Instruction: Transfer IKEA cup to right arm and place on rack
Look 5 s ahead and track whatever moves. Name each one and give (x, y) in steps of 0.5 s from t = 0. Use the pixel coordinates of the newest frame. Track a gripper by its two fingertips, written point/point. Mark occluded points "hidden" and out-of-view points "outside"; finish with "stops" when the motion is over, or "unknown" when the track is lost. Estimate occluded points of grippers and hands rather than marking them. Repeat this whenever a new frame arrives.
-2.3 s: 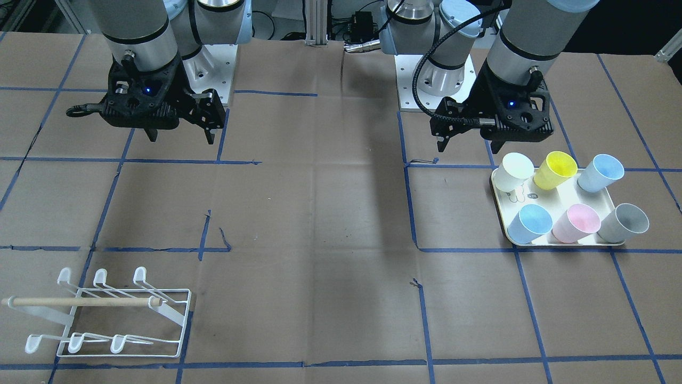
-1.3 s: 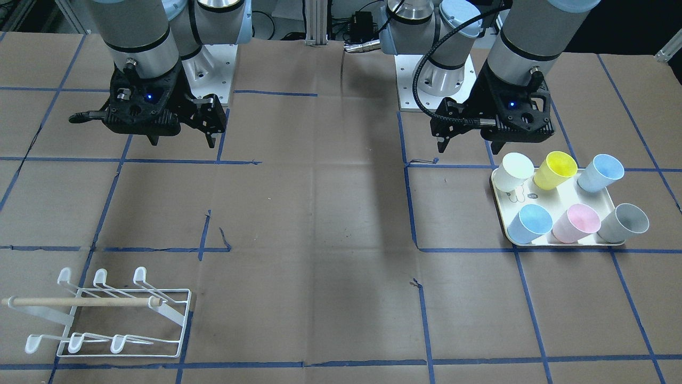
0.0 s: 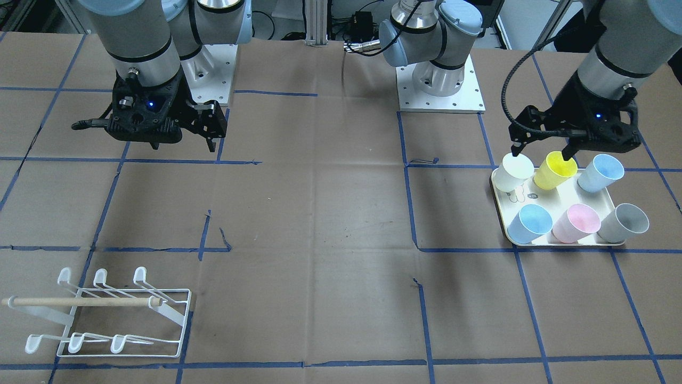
light blue cup: (530, 224) (530, 224) (530, 224) (530, 224) (530, 224) (535, 226) (548, 221) (562, 215) (568, 210) (503, 213) (438, 216)
robot's left gripper: (571, 159)/(526, 156) (571, 173)/(529, 172) (551, 200)/(513, 199) (540, 220)/(504, 219) (536, 220)/(505, 220) (527, 221)/(522, 221) (541, 205)/(540, 205) (568, 177)/(567, 177) (559, 199)/(558, 199) (516, 216)/(515, 215) (434, 202)/(432, 201)
robot's right gripper: (211, 148)/(161, 145) (212, 152)/(161, 149) (212, 156)/(162, 154) (223, 169)/(174, 167) (247, 187)/(206, 183) (263, 191)/(231, 183) (270, 196)/(244, 189) (271, 195)/(248, 192) (273, 191)/(254, 191) (276, 188)/(257, 189) (277, 187)/(258, 189)

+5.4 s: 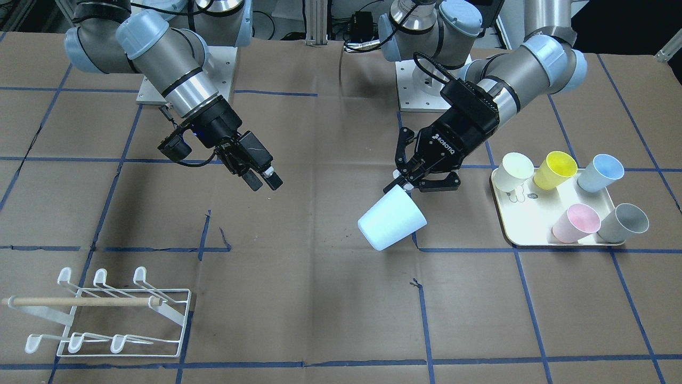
light blue cup: (391, 219) (367, 223) (347, 216) (331, 208) stops
robot's left gripper: (387, 197)/(387, 196) (360, 203)/(359, 202) (340, 191)/(340, 190) (330, 187)/(329, 186) (329, 187)/(329, 186) (329, 187)/(329, 186) (329, 186)/(329, 185) (329, 186)/(329, 185) (329, 185)/(329, 184) (330, 186)/(328, 184) (345, 202)/(323, 173)
robot's right gripper: (277, 186)/(260, 187) (271, 181)/(261, 185) (267, 179)/(260, 188) (270, 186)/(266, 190) (292, 196)/(287, 198) (310, 205)/(303, 207) (320, 219)/(312, 218) (330, 218)/(320, 217) (334, 218)/(326, 216) stops

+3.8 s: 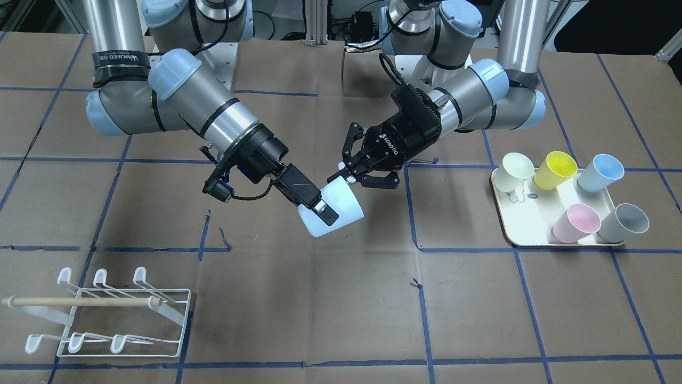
light blue cup: (331, 208) (332, 207) (333, 206) (333, 205) (283, 232) (226, 263) (171, 295) (120, 330) (101, 345) (103, 348) (115, 346)
robot's left gripper: (329, 186)/(329, 184) (329, 185)/(329, 184) (337, 196)/(325, 179) (360, 205)/(328, 164) (431, 229)/(390, 191) (487, 276)/(439, 251) (509, 299)/(457, 287) (506, 238)/(456, 237) (510, 167)/(461, 170) (520, 148)/(473, 150) (561, 132)/(520, 132)
robot's right gripper: (332, 218)/(323, 216) (336, 217)/(328, 216) (336, 217)/(328, 216) (334, 220)/(326, 219) (314, 234)/(307, 234) (251, 260)/(237, 268) (171, 301)/(131, 312) (127, 338)/(77, 350) (118, 352)/(70, 362) (123, 355)/(77, 366) (130, 352)/(73, 365)

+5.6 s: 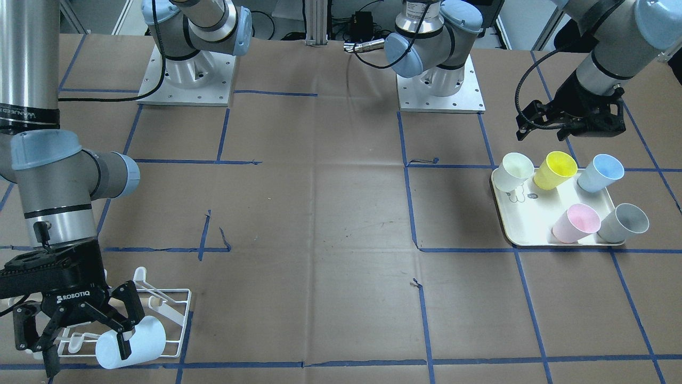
white cup: (514, 172) (514, 172) (514, 172) (515, 174) (523, 178) (547, 188) (570, 197) (579, 215) (536, 259) (483, 277) (423, 273)
robot's left gripper: (549, 144)/(513, 144) (526, 159)/(493, 159) (518, 167)/(487, 167) (519, 165)/(495, 165) (516, 168)/(514, 168) (540, 171)/(538, 171) (571, 175)/(569, 175) (562, 217)/(561, 216) (530, 251)/(528, 250) (456, 263)/(454, 261) (377, 252)/(376, 250)
robot's right gripper: (127, 358)/(59, 375) (164, 342)/(101, 361) (232, 284)/(192, 301) (272, 246)/(252, 259) (274, 241)/(264, 248) (273, 241)/(265, 247) (279, 240)/(270, 245) (279, 238)/(271, 243) (274, 237)/(267, 242) (276, 237)/(268, 241) (281, 237)/(273, 240)

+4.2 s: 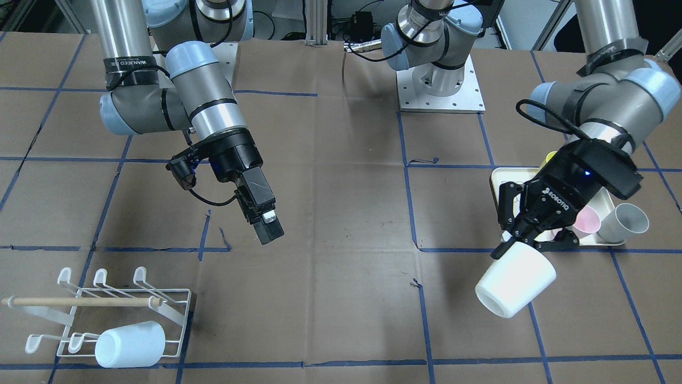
white cup: (516, 279) (455, 275) (395, 271) (345, 268) stops
robot's left gripper: (500, 260)/(498, 258) (416, 257)/(414, 255) (352, 251)/(350, 250) (337, 251)/(336, 250) (337, 250)/(336, 248) (337, 249)/(336, 247) (337, 248)/(335, 246) (336, 247)/(335, 246) (336, 248)/(335, 246) (337, 250)/(335, 247) (356, 265)/(329, 231)
robot's right gripper: (275, 237)/(268, 241) (276, 238)/(268, 242) (294, 231)/(285, 236) (300, 234)/(297, 234) (309, 250)/(305, 250) (322, 267)/(317, 265) (334, 276)/(327, 274) (341, 281)/(333, 279) (344, 284)/(337, 282) stops

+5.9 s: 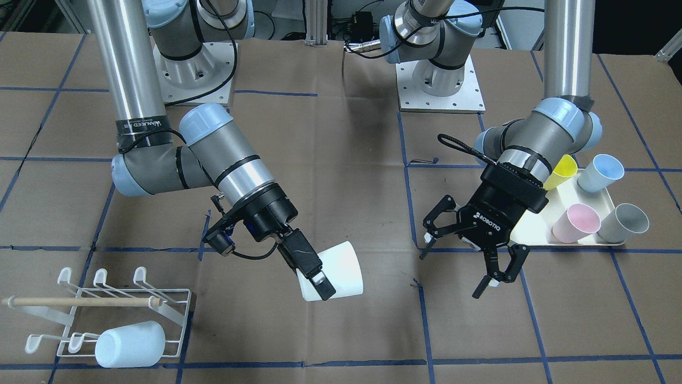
white cup: (330, 271) (244, 304) (157, 336) (97, 351) (37, 366) (20, 355) (26, 347) (39, 347) (51, 346) stops
robot's left gripper: (473, 296)/(424, 261) (542, 341)/(484, 320) (558, 321)/(499, 314) (529, 215)/(478, 218) (487, 174)/(437, 178) (501, 173)/(451, 177) stops
robot's right gripper: (327, 294)/(321, 293) (242, 326)/(228, 332) (165, 351)/(132, 362) (97, 378)/outside outside (19, 373)/outside (30, 359)/outside (42, 351)/outside (34, 344)/outside (74, 283)/(13, 291) (137, 175)/(77, 179)

